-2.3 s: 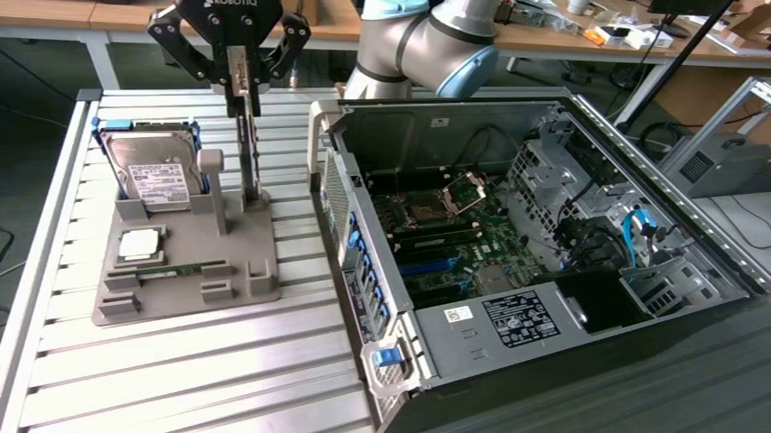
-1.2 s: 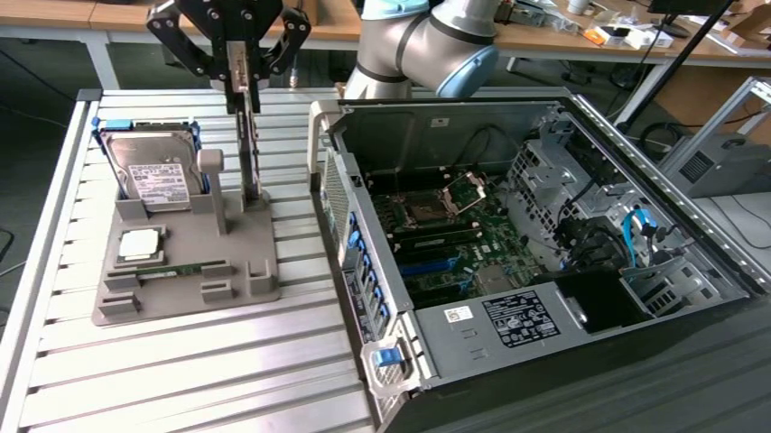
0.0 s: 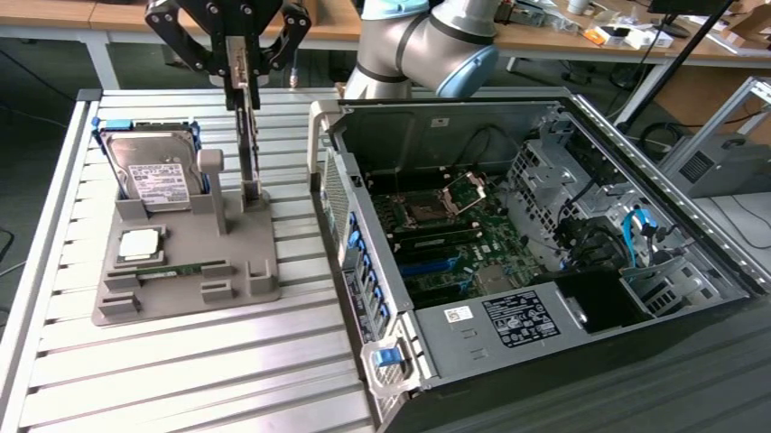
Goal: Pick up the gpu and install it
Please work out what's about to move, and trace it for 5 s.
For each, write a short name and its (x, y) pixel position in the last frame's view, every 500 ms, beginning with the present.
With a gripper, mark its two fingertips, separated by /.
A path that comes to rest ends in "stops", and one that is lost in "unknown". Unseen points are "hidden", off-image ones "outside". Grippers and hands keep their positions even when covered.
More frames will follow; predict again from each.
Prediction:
graphics card: (245, 118) (245, 114) (245, 111) (245, 108) stops

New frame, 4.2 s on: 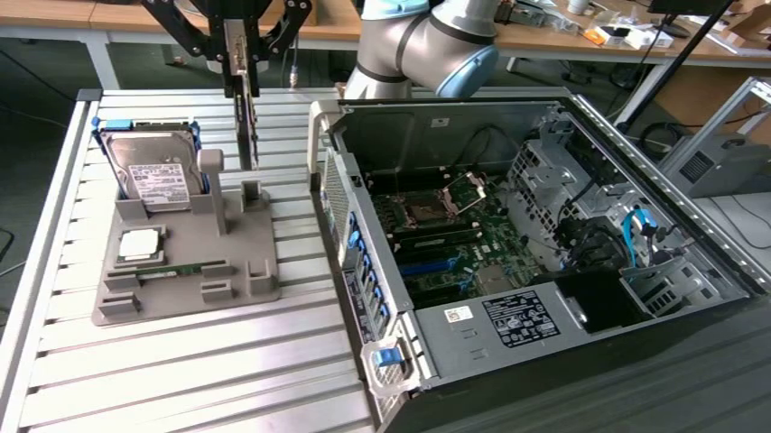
graphics card: (243, 100) (244, 103) (245, 106) (246, 109) (251, 111) (257, 113) (264, 115) (269, 117) (273, 117) (277, 118) (281, 118)
gripper: (251, 90)/(233, 90) (251, 91)/(233, 92) (252, 94)/(234, 94) (253, 97)/(235, 98) (257, 101)/(239, 102) (266, 103)/(248, 103) (272, 105)/(253, 105) (276, 106)/(257, 106) (279, 106)/(261, 107) (284, 107)/(266, 107) (287, 107)/(269, 108)

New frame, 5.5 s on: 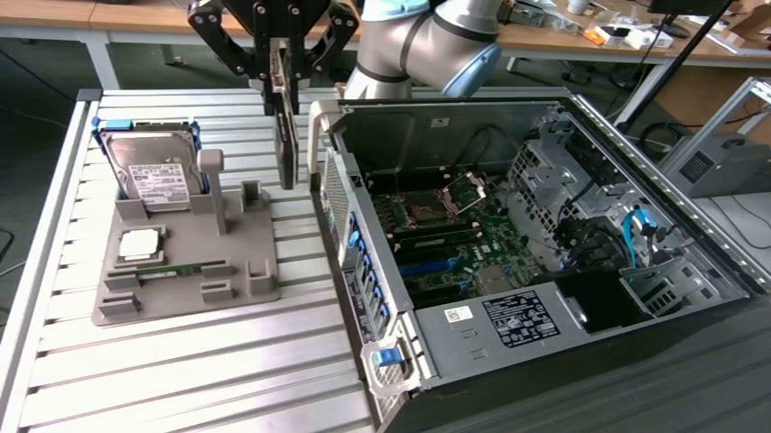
graphics card: (284, 119) (287, 119) (290, 120) (293, 120) (296, 120) (298, 120) (301, 120) (304, 120) (307, 120) (311, 120) (314, 120)
gripper: (290, 108)/(272, 108) (292, 108)/(274, 109) (294, 108)/(277, 109) (298, 109)/(280, 109) (300, 109)/(283, 109) (303, 109)/(285, 110) (304, 109)/(287, 110) (307, 109)/(289, 110) (310, 109)/(292, 110) (313, 109)/(295, 110) (317, 109)/(300, 110)

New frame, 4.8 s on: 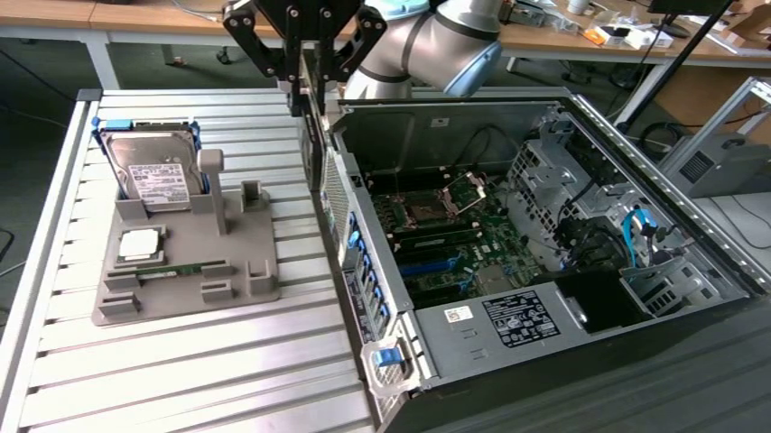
graphics card: (313, 120) (316, 120) (319, 120) (323, 120) (326, 120) (330, 120) (334, 121) (339, 121) (343, 121) stops
gripper: (315, 109)/(298, 110) (319, 109)/(302, 110) (322, 109)/(304, 110) (325, 109)/(308, 110) (328, 109)/(311, 110) (331, 109)/(314, 110) (335, 109)/(318, 110) (339, 109)/(323, 110) (344, 109)/(327, 110) stops

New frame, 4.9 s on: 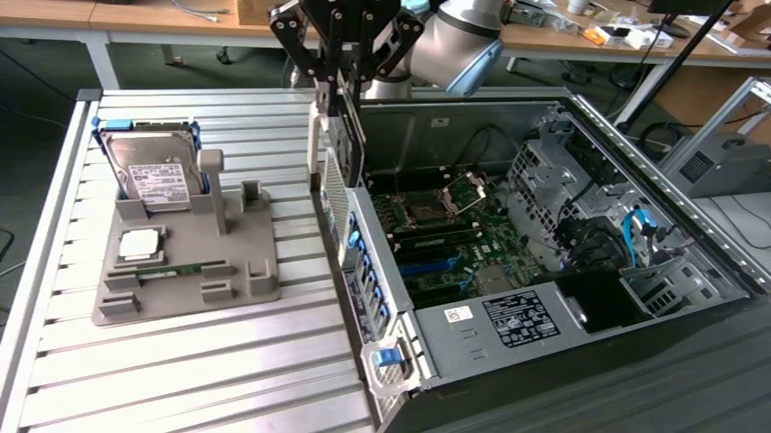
graphics card: (348, 121) (350, 121) (353, 121) (354, 121) (357, 121) (359, 121) (362, 122) (365, 122) (368, 123) (371, 123) (375, 123)
gripper: (349, 109)/(333, 110) (351, 109)/(334, 110) (352, 109)/(336, 110) (354, 109)/(338, 110) (356, 109)/(340, 110) (358, 109)/(342, 110) (362, 109)/(346, 110) (365, 109)/(349, 110) (369, 109)/(353, 110) stops

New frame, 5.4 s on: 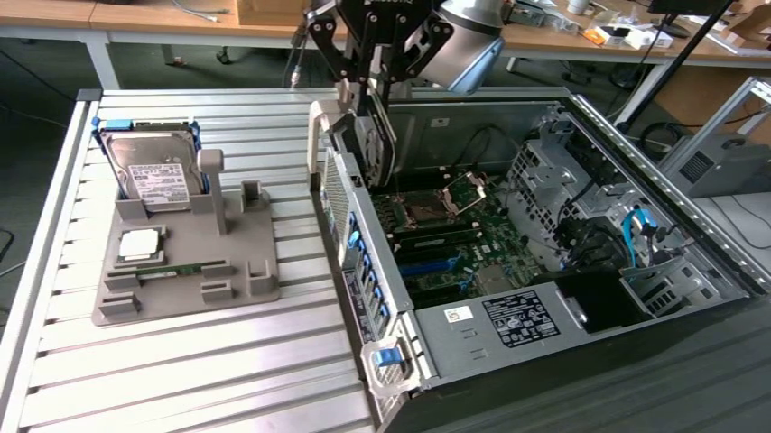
graphics card: (377, 123) (380, 123) (382, 123) (384, 123) (386, 123) (388, 124) (390, 124) (392, 125) stops
gripper: (377, 109)/(361, 110) (379, 109)/(364, 110) (381, 109)/(365, 110) (383, 110)/(367, 110) (385, 110)/(369, 111) (387, 110)/(371, 111) (390, 111)/(375, 112) stops

